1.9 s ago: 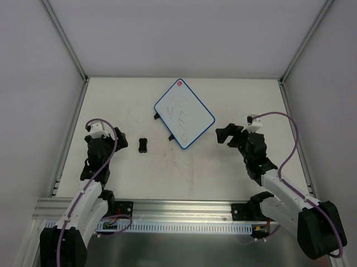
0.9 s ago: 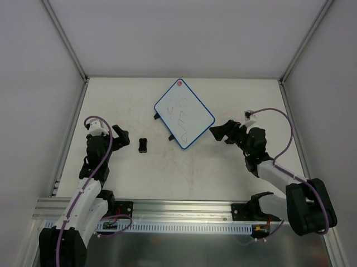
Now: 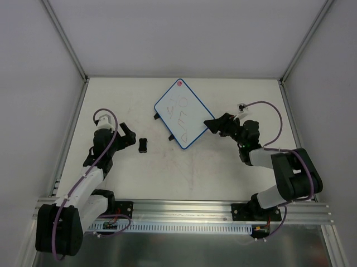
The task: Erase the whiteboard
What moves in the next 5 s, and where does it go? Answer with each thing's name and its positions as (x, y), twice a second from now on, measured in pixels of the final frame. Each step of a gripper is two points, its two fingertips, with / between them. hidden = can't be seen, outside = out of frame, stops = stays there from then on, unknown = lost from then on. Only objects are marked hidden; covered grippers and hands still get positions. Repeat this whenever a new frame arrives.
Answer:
black eraser: (143, 145) (143, 145) (143, 145) (143, 145) (143, 145) (143, 145) (143, 145) (143, 145) (143, 145) (143, 145) (145, 137)
left gripper: (134, 142)/(134, 134) (138, 143)/(139, 135) (142, 144)/(144, 137) (142, 143)/(145, 137) (142, 143)/(148, 140) (141, 144)/(148, 143) (140, 145)/(148, 144) (140, 145)/(148, 144) (140, 145)/(148, 145) (140, 144)/(148, 144) (142, 137)/(149, 136)
right gripper: (204, 122)/(214, 132) (205, 121)/(214, 131) (205, 121)/(211, 127) (205, 121)/(208, 124) stops

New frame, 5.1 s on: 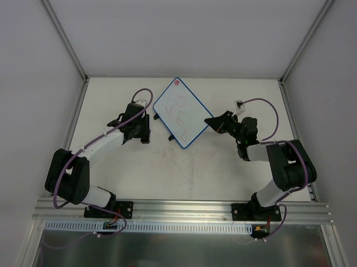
black eraser: (146, 136) (151, 127) (153, 123) (155, 118) (158, 112) (161, 102) (164, 96) (166, 96) (167, 95) (176, 98) (186, 101)
left gripper: (142, 136)/(150, 135) (148, 128)/(155, 126) (150, 125)/(156, 122) (152, 119)/(159, 117) (155, 113)/(162, 110) (158, 103)/(165, 100) (161, 97)/(167, 94) (163, 98)/(169, 94) (164, 97)/(170, 93) (173, 99)/(180, 96) (182, 103)/(189, 100)

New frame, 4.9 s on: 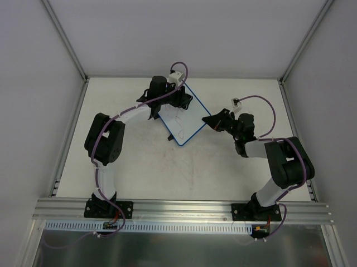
black eraser: (186, 102) (184, 100) (165, 97) (160, 97) (170, 100) (183, 103) (185, 104) (175, 106) (166, 108) (160, 110) (163, 111)
left gripper: (183, 103)/(190, 101) (180, 101)/(187, 99) (162, 98)/(169, 95) (156, 98)/(163, 95) (167, 101)/(173, 99) (180, 104)/(186, 102) (181, 105)/(188, 103) (171, 107)/(178, 104) (163, 109)/(170, 105) (157, 111)/(163, 108) (160, 113)/(166, 110)

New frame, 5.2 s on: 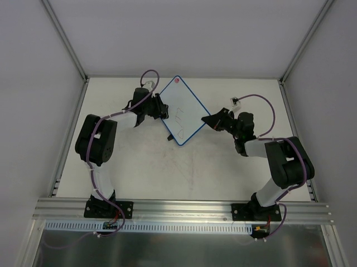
black eraser: (164, 112) (175, 116) (183, 117) (182, 115) (174, 110) (161, 112) (163, 117) (172, 118) (182, 119) (188, 122) (187, 129)
left gripper: (161, 113)/(167, 111) (172, 117)/(179, 115) (180, 118)/(186, 117) (178, 115)/(185, 114) (171, 111)/(178, 109) (158, 114)/(165, 111) (160, 119)/(166, 116) (169, 119)/(176, 117) (179, 120)/(186, 118) (185, 122)/(191, 121) (184, 130)/(190, 129)

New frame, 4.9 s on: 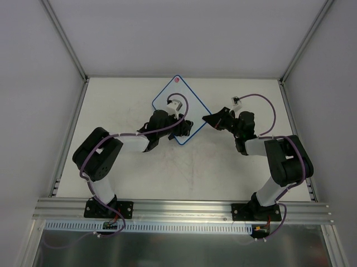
blue-framed whiteboard: (181, 110) (181, 109) (184, 103) stops
black eraser: (187, 128) (184, 136) (182, 131) (181, 129) (180, 123) (181, 111) (180, 110) (179, 124) (182, 124) (187, 110) (183, 117)
left gripper: (184, 129)/(191, 128) (180, 137)/(187, 136) (178, 132)/(185, 131) (178, 130)/(184, 128) (177, 124)/(183, 122) (178, 112)/(185, 110) (176, 111)/(183, 109) (176, 125)/(182, 123) (179, 125)/(186, 124) (183, 111)/(190, 109) (180, 117)/(187, 116)

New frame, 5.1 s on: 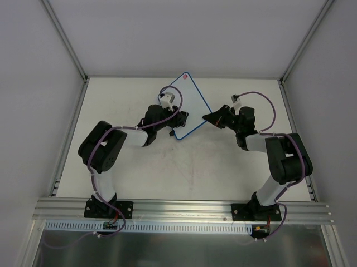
black eraser: (182, 119) (182, 128) (176, 132) (163, 131) (139, 117) (135, 137) (135, 140) stops
left gripper: (179, 120)/(186, 118) (179, 129)/(186, 127) (172, 132)/(179, 132) (160, 132)/(167, 130) (137, 119)/(143, 114) (132, 139)/(138, 134) (131, 141)/(138, 137) (131, 141)/(137, 136) (131, 139)/(137, 134) stops
right gripper: (202, 117)/(205, 120) (202, 117)/(205, 120) (202, 117)/(205, 120) (201, 117)/(204, 120) (201, 117)/(204, 120) (201, 117)/(204, 120) (201, 117)/(204, 120) (201, 117)/(204, 120) (199, 119)/(206, 123) (198, 119)/(208, 125) (198, 118)/(210, 126)

